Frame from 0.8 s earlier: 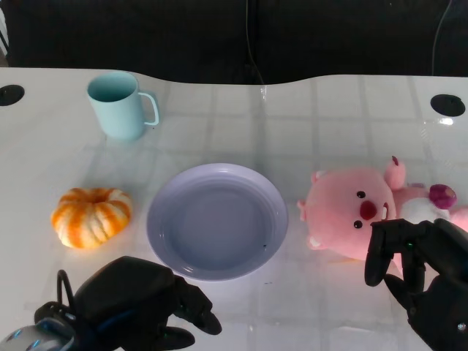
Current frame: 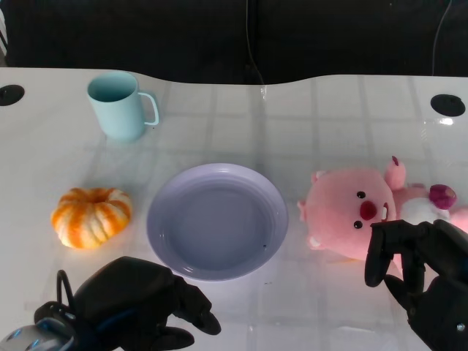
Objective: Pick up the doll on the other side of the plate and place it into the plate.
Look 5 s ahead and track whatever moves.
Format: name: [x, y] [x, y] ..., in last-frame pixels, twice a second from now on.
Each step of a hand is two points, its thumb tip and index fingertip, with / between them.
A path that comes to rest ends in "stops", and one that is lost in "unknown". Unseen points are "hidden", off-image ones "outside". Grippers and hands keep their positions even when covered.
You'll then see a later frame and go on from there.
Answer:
pink plush doll: [379, 215] [379, 215] [379, 215] [379, 215] [380, 206] [381, 192] [378, 190] [368, 187] [319, 181] [247, 181] [218, 197]
left robot hand: [192, 340]/[217, 331] [191, 341]/[217, 331] [191, 341]/[217, 332] [190, 341]/[216, 332] [191, 342]/[217, 333] [195, 344]/[221, 335] [201, 347]/[227, 338] [202, 349]/[228, 342] [204, 350]/[230, 344] [209, 350]/[235, 344] [212, 350]/[239, 344]
right robot hand: [386, 277]/[371, 283] [394, 267]/[383, 239] [401, 258]/[395, 195] [400, 255]/[402, 177] [398, 239]/[404, 180] [396, 214]/[402, 174] [392, 205]/[398, 173] [386, 206]/[390, 169] [348, 205]/[345, 159] [290, 204]/[274, 154] [265, 214]/[248, 157]

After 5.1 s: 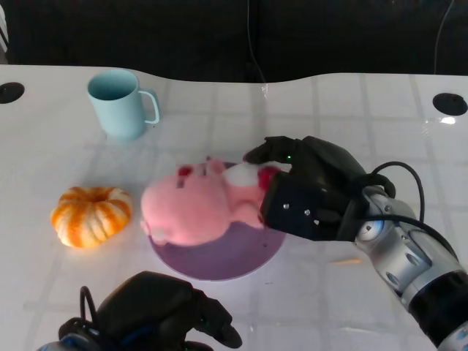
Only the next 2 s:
left robot hand: [213, 350]/[239, 344] [209, 350]/[234, 342] [206, 350]/[232, 341] [201, 350]/[227, 342] [195, 350]/[221, 345]
right robot hand: [262, 216]/[245, 157] [260, 214]/[242, 158] [312, 242]/[290, 195] [356, 271]/[332, 244] [376, 290]/[350, 286]

